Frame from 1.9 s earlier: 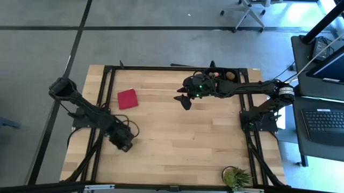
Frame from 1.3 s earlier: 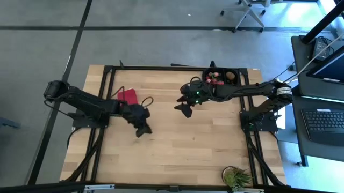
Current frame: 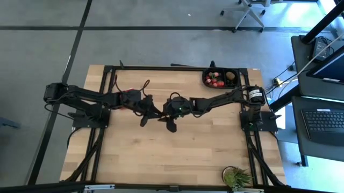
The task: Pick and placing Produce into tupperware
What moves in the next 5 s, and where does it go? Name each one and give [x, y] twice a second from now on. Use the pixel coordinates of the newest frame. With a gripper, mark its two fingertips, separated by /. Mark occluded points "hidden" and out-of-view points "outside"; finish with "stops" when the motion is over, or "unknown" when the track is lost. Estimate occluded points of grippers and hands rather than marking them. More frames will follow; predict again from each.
robot's left gripper: [162, 114]/[161, 117] [162, 114]/[161, 116] [161, 114]/[161, 117] [162, 109]/[161, 113] [161, 105]/[162, 109] [161, 104]/[162, 108] [161, 105]/[161, 108] [160, 105]/[160, 109] [160, 105]/[160, 109] [160, 105]/[160, 109] [159, 102]/[159, 107]
robot's right gripper: [158, 121]/[158, 117] [158, 119]/[158, 119] [160, 118]/[160, 118] [169, 111]/[169, 111] [207, 82]/[207, 82] [230, 79]/[230, 79] [230, 83]/[230, 83] [233, 83]/[234, 83] [233, 83]/[234, 83] [232, 84]/[236, 83] [221, 78]/[225, 76]

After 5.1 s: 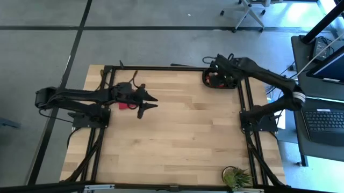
robot's left gripper: [158, 101]/[158, 106] [152, 97]/[152, 102] [146, 94]/[147, 99] [137, 93]/[138, 98] [135, 94]/[135, 98] stops
robot's right gripper: [219, 80]/[224, 78] [215, 86]/[219, 83] [219, 93]/[222, 89] [225, 93]/[227, 89] [221, 93]/[223, 89] [217, 97]/[219, 93] [217, 96]/[219, 92] [221, 88]/[225, 84] stops

